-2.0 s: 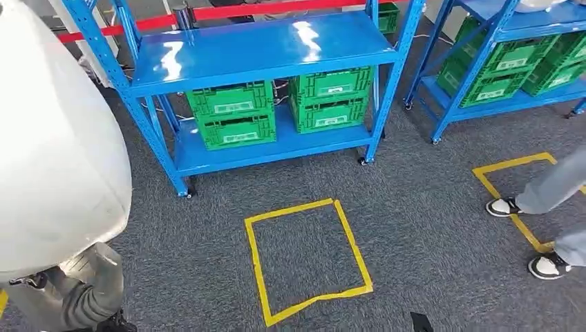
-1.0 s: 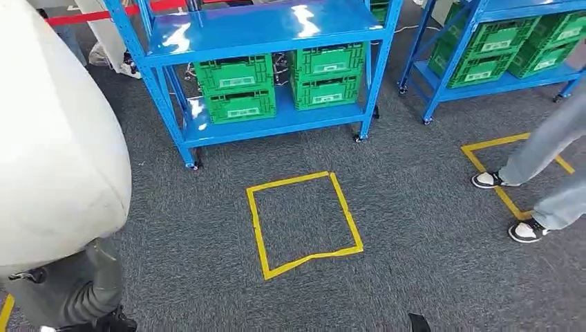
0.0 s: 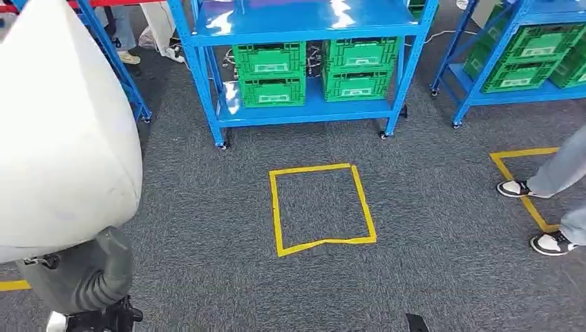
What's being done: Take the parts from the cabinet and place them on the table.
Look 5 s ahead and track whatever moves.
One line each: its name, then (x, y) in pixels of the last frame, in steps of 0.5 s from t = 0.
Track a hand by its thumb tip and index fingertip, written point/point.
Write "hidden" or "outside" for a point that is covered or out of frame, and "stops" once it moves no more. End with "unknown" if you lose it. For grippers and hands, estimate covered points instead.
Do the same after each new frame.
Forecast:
white plastic mirror cover: (53, 139) (56, 139) (59, 138) (48, 160) (46, 167) (64, 155) (78, 145) (84, 143) (94, 138) (104, 134) (104, 130)
left robot hand: (104, 229)/(68, 216) (109, 228)/(72, 215) (113, 227)/(75, 213) (101, 246)/(62, 233) (98, 253)/(60, 240) (110, 240)/(72, 226) (121, 230)/(83, 214) (125, 227)/(87, 210) (130, 224)/(93, 207) (138, 221)/(101, 203) (136, 217)/(99, 199)

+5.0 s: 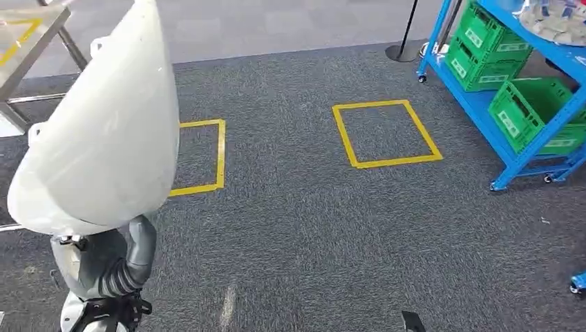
white plastic mirror cover: (104, 130) (124, 123) (127, 122) (129, 121) (136, 119) (144, 117) (146, 117) (147, 116) (159, 117) (179, 116) (177, 116)
left robot hand: (136, 217)/(99, 199) (151, 213)/(114, 194) (152, 212)/(116, 194) (154, 211)/(118, 193) (158, 208)/(124, 190) (162, 208)/(129, 189) (164, 206)/(130, 187) (165, 205)/(131, 186) (168, 204)/(133, 186) (181, 202)/(147, 184) (178, 203)/(145, 184)

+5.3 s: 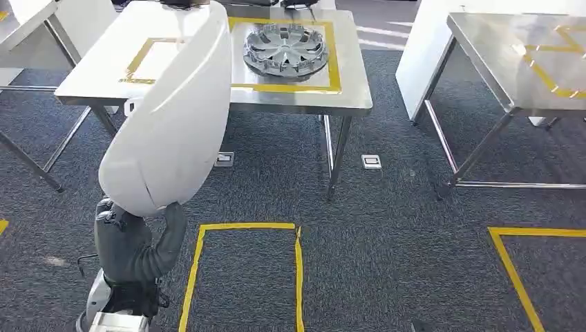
white plastic mirror cover: (172, 116) (178, 116) (174, 112) (163, 112) (154, 114) (151, 116) (148, 118) (186, 121) (231, 144) (235, 182) (240, 220)
left robot hand: (174, 204)/(142, 184) (175, 203)/(144, 184) (174, 201)/(142, 182) (167, 201)/(133, 183) (160, 204)/(126, 187) (159, 206)/(124, 188) (156, 208)/(121, 190) (175, 200)/(148, 180) (204, 195)/(187, 168) (217, 201)/(201, 162) (230, 207)/(215, 156)

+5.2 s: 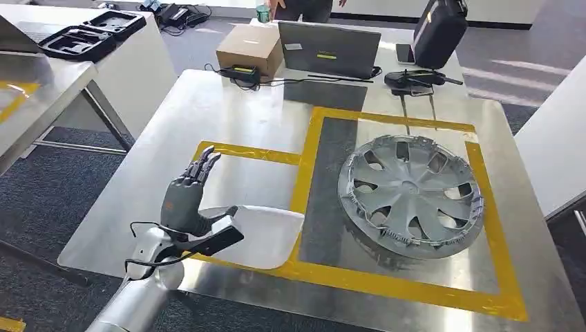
white plastic mirror cover: (242, 235) (245, 244) (233, 238) (214, 228) (203, 209) (201, 188) (206, 162) (213, 136) (217, 114) (215, 111) (212, 107)
left robot hand: (235, 209)/(221, 154) (246, 206)/(227, 150) (240, 203)/(225, 143) (241, 207)/(227, 146) (244, 208)/(230, 147) (241, 210)/(228, 149) (240, 223)/(229, 169) (241, 240)/(231, 193) (242, 253)/(233, 212) outside outside

